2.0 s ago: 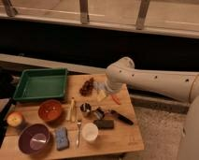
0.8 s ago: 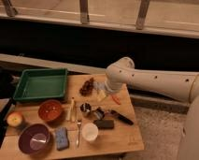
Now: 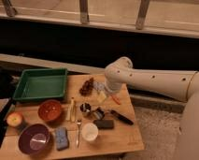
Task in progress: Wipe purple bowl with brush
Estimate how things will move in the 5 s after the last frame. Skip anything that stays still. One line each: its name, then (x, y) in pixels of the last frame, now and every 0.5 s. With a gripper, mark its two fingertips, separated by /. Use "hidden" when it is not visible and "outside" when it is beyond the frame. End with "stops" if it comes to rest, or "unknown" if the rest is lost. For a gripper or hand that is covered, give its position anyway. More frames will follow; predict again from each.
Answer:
brush with black handle: (113, 116) (113, 116) (113, 116) (113, 116) (113, 116) (112, 116) (110, 115) (110, 109) (105, 105) (100, 101) (87, 103)
dark gray eraser block: (104, 125) (104, 125) (104, 125) (104, 125) (104, 124) (115, 133) (128, 144) stops
robot's right gripper: (102, 102)/(118, 92) (106, 106)/(121, 95) (106, 113)/(121, 101) (107, 118)/(122, 107) (111, 117)/(120, 110) (115, 115)/(116, 114) (114, 115)/(115, 114) (115, 108)/(116, 108) (115, 104)/(116, 104) (109, 99)/(110, 98) (92, 100)/(93, 99)

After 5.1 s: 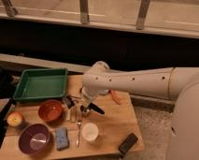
brush with black handle: (84, 104) (79, 109) (69, 116) (58, 123) (47, 131) (44, 134) (44, 136) (44, 135) (43, 132) (39, 131) (41, 128)
robot's right gripper: (89, 102)/(90, 101) (84, 107)/(84, 106) (80, 108)/(81, 107) (66, 117)/(66, 115) (51, 124)/(52, 123) (51, 125)/(51, 123) (49, 130)/(49, 129) (51, 129)/(51, 128) (49, 125)/(49, 124) (44, 126)/(44, 125) (48, 127)/(49, 125)

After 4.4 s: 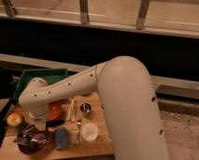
brush with black handle: (39, 131) (40, 129) (42, 126) (35, 130) (44, 131) (49, 124) (43, 126) (42, 131) (46, 129) (48, 124) (41, 128)
robot's right gripper: (44, 125)/(45, 123) (48, 128)/(48, 127) (48, 120)/(48, 119) (41, 123)/(41, 122) (49, 125)/(49, 124) (57, 116)/(57, 115) (48, 120)/(48, 119) (47, 124)/(47, 123) (58, 126)/(58, 125) (54, 119)/(54, 118) (47, 121)/(47, 120)

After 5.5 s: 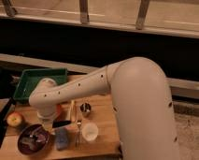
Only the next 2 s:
brush with black handle: (45, 132) (45, 125) (44, 124) stops
robot's right gripper: (50, 126)/(50, 124) (51, 119)/(51, 118) (44, 121)/(44, 120) (50, 126)/(50, 125) (50, 119)/(50, 118)

